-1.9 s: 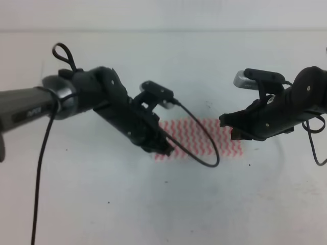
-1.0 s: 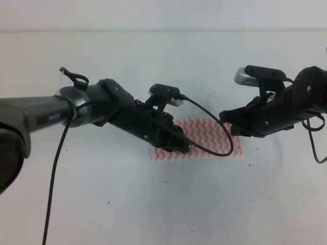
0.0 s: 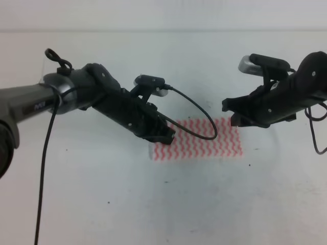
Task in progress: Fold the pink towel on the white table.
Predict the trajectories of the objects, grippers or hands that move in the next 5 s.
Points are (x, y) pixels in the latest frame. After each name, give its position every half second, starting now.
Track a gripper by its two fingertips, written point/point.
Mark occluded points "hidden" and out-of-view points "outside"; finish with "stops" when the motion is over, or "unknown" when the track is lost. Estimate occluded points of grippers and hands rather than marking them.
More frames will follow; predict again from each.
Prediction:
pink zigzag towel: (197, 139) (197, 139) (197, 139) (197, 139) (197, 139) (197, 139) (195, 140) (187, 140) (183, 139) stops
robot's left gripper: (170, 143)/(170, 143) (170, 146)/(170, 146) (169, 147)/(169, 147) (169, 147)/(169, 147) (169, 147)/(169, 147) (169, 147)/(169, 147) (169, 147)/(169, 147) (170, 146)/(170, 146) (165, 133)/(166, 133) (161, 146)/(161, 146) (161, 153)/(161, 153)
robot's right gripper: (232, 123)/(240, 124) (232, 125)/(251, 130) (228, 128)/(251, 134) (225, 133)/(248, 140) (222, 138)/(245, 146) (225, 143)/(238, 147) (229, 141)/(230, 141) (206, 127)/(207, 128) (201, 125)/(202, 125) stops

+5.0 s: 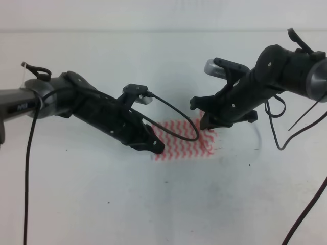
robot's left gripper: (161, 153)/(161, 153) (161, 155)/(161, 155) (158, 155)/(158, 155) (164, 133)/(164, 133) (164, 130)/(164, 130) (164, 142)/(164, 142) (160, 144)/(160, 144) (161, 146)/(161, 146) (161, 147)/(161, 147) (163, 146)/(163, 146) (164, 142)/(164, 142)
robot's right gripper: (202, 125)/(203, 125) (202, 126)/(202, 126) (202, 126)/(202, 126) (202, 126)/(203, 126) (202, 127)/(203, 128) (202, 127)/(203, 127) (202, 126)/(203, 127) (196, 125)/(196, 125) (184, 120)/(185, 120) (182, 125)/(182, 125) (182, 126)/(182, 126)

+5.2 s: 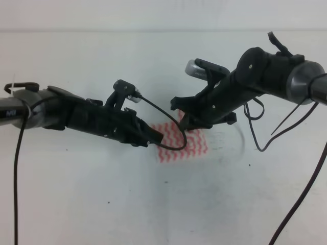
robot's right gripper: (182, 126)/(182, 127) (182, 127)/(182, 127) (178, 123)/(178, 123) (173, 125)/(173, 125) (174, 126)/(174, 126) (173, 126)/(174, 126) (170, 126)/(171, 126) (170, 130)/(170, 130) (168, 132)/(169, 132) stops

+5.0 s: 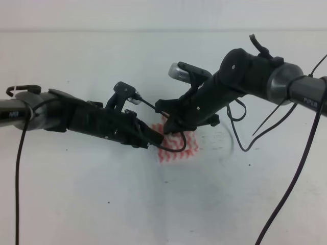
robot's left gripper: (163, 144)/(163, 145) (165, 141)/(165, 141) (161, 143)/(161, 143) (160, 143)/(160, 144) (159, 141)/(159, 141) (159, 139)/(159, 139) (159, 138)/(159, 138) (159, 138)/(159, 138) (154, 129)/(154, 129) (144, 118)/(144, 119) (144, 118)/(144, 118)
robot's right gripper: (166, 131)/(166, 131) (167, 135)/(167, 135) (167, 135)/(167, 135) (165, 134)/(168, 135) (157, 130)/(174, 133) (171, 134)/(185, 135) (183, 141)/(189, 141) (177, 142)/(181, 142) (170, 144)/(171, 144) (165, 149)/(166, 149) (164, 156)/(165, 156)

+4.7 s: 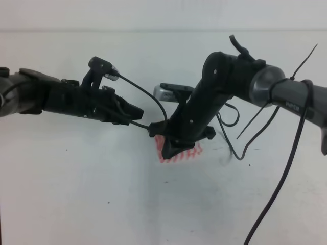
robot's left gripper: (144, 118)/(144, 118) (144, 118)/(144, 118) (145, 115)/(145, 115) (157, 111)/(157, 111) (177, 134)/(177, 134) (172, 144)/(172, 144) (167, 143)/(167, 144) (162, 146)/(162, 146) (162, 145)/(162, 145) (162, 142)/(162, 142) (162, 142)/(162, 142)
robot's right gripper: (164, 152)/(165, 152) (164, 157)/(165, 157) (167, 152)/(167, 152) (188, 135)/(188, 135) (205, 124)/(205, 124) (203, 123)/(203, 123) (195, 114)/(195, 114) (188, 110)/(188, 110) (182, 116)/(182, 116) (181, 115)/(181, 115) (176, 113)/(176, 113)

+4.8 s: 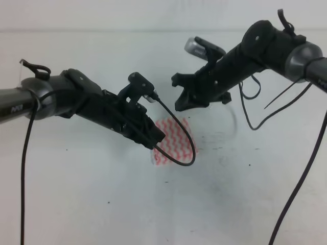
robot's left gripper: (162, 141)/(162, 141) (162, 143)/(162, 143) (161, 141)/(161, 141) (157, 141)/(157, 141) stops
robot's right gripper: (178, 109)/(178, 109) (177, 123)/(177, 123) (178, 121)/(178, 121) (182, 119)/(182, 119) (185, 121)/(185, 121) (198, 104)/(198, 104) (192, 123)/(193, 123) (191, 144)/(191, 144) (189, 143)/(189, 143) (187, 148)/(187, 148) (183, 124)/(183, 124)

